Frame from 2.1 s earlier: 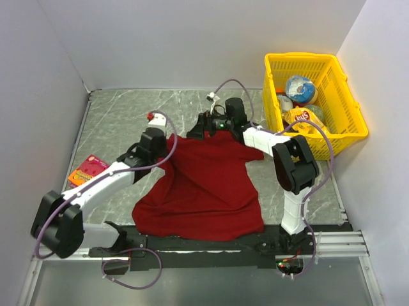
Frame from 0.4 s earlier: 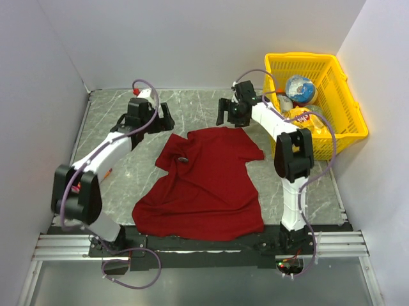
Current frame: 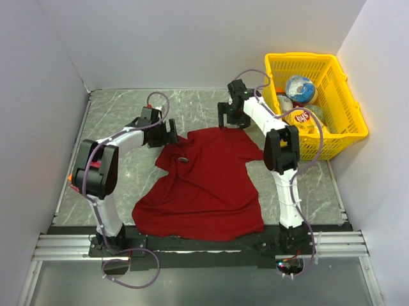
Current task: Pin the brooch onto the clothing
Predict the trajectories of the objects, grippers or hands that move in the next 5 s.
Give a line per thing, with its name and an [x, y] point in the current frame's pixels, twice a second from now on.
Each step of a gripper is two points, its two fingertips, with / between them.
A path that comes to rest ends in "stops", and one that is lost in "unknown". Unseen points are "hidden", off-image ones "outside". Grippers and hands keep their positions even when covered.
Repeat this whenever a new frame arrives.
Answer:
red t-shirt: [203, 186] [203, 186] [200, 185] [199, 189] [198, 190] [198, 190] [198, 190] [197, 190] [196, 189] [195, 188] [195, 163]
round silvery brooch: [183, 159] [181, 156] [173, 149] [171, 160] [171, 164] [171, 164] [171, 164] [172, 162] [172, 161] [172, 160] hidden
robot's left gripper: [162, 146]/[179, 142] [174, 145]/[175, 145] [162, 129]/[162, 129] [142, 156]/[159, 153] [138, 141]/[156, 135] [147, 139]/[165, 135] [156, 138]/[156, 138] [145, 135]/[145, 135] [144, 131]/[144, 131] [142, 127]/[142, 127] [128, 104]/[128, 104]
robot's right gripper: [221, 130]/[239, 129] [220, 139]/[232, 137] [226, 138]/[226, 138] [224, 155]/[239, 154] [215, 134]/[231, 132] [204, 145]/[218, 139] [211, 142]/[226, 137] [216, 140]/[231, 136] [218, 138]/[233, 135] [223, 136]/[223, 136] [251, 83]/[251, 83]

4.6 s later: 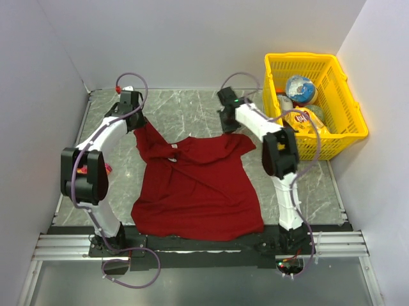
red t-shirt: [195, 188] [196, 154] [187, 149] [176, 165] [189, 179] [180, 180] [181, 177] stops
robot's left gripper: [140, 124]/[140, 124] [120, 94]/[120, 94] [82, 86]/[82, 86] [45, 89]/[45, 89] [123, 105]/[123, 105] [125, 118]/[125, 118] [103, 115]/[116, 100] [146, 125]/[163, 119] [152, 135]/[171, 137] [158, 136]/[171, 138] [166, 139]/[166, 139]
robot's right gripper: [228, 133]/[228, 133] [255, 80]/[255, 80] [282, 94]/[282, 94] [301, 101]/[301, 101] [237, 87]/[237, 87] [232, 108]/[232, 108] [232, 97]/[246, 101] [206, 92]/[221, 93] [211, 107]/[226, 108] [213, 110]/[228, 111] [214, 111]/[228, 113]

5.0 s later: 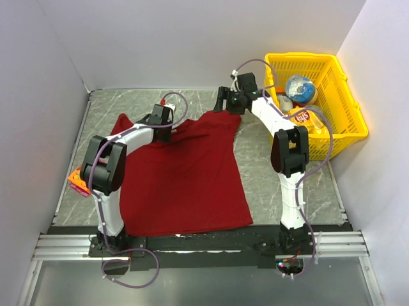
round silvery brooch: hidden hidden [155, 128] [155, 128] [155, 128] [149, 130] [146, 131] [147, 131] [148, 131] [148, 131] hidden
robot's left gripper: [166, 138]/[166, 138] [150, 102]/[150, 102] [140, 105]/[158, 105] [133, 108]/[133, 108] [125, 135]/[125, 135] [117, 140]/[117, 140] [110, 144]/[110, 144] [123, 129]/[123, 129] [159, 131]/[159, 131] [195, 109]/[195, 109] [219, 152]/[219, 152]
robot's right gripper: [214, 111]/[228, 113] [214, 112]/[228, 113] [214, 111]/[228, 112] [224, 119]/[224, 119] [228, 130]/[228, 130] [230, 132]/[230, 132] [231, 135]/[231, 135] [236, 139]/[236, 139] [236, 134]/[236, 134] [235, 134]/[235, 134] [229, 126]/[229, 126]

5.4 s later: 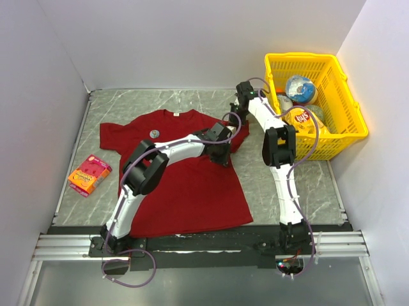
robot's left gripper: [226, 166]/[226, 166] [227, 174]/[227, 174] [227, 181]/[227, 181] [183, 119]/[183, 119] [148, 129]/[148, 129] [144, 122]/[144, 122] [146, 118]/[146, 118] [158, 98]/[158, 98] [211, 102]/[211, 102] [212, 118]/[212, 118] [210, 118]/[210, 118]
robot's right gripper: [228, 130]/[228, 130] [229, 129]/[229, 129] [230, 128]/[230, 128] [222, 116]/[222, 116] [212, 125]/[212, 125] [216, 128]/[216, 128] [218, 118]/[218, 118] [220, 109]/[220, 109] [235, 86]/[235, 86] [243, 96]/[243, 96] [245, 97]/[245, 97]

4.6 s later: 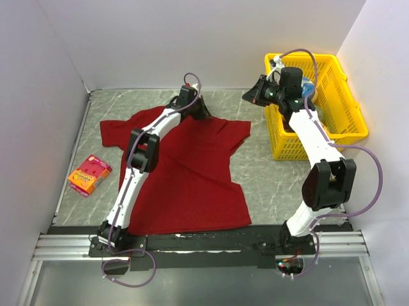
robot's left gripper: [212, 118]/[212, 118] [210, 117]/[210, 117] [204, 109]/[204, 109] [204, 105]/[204, 104] [158, 137]/[158, 137] [147, 192]/[147, 192] [149, 205]/[149, 205] [149, 209]/[149, 209] [154, 185]/[156, 184] [137, 136]/[158, 127] [145, 120]/[164, 114]
robot's right gripper: [243, 96]/[243, 96] [245, 97]/[245, 97] [243, 98]/[243, 98] [238, 108]/[238, 108] [219, 165]/[219, 165] [220, 197]/[220, 197] [219, 204]/[219, 204] [217, 210]/[217, 210] [219, 209]/[219, 209] [218, 157]/[218, 157] [212, 131]/[232, 124]

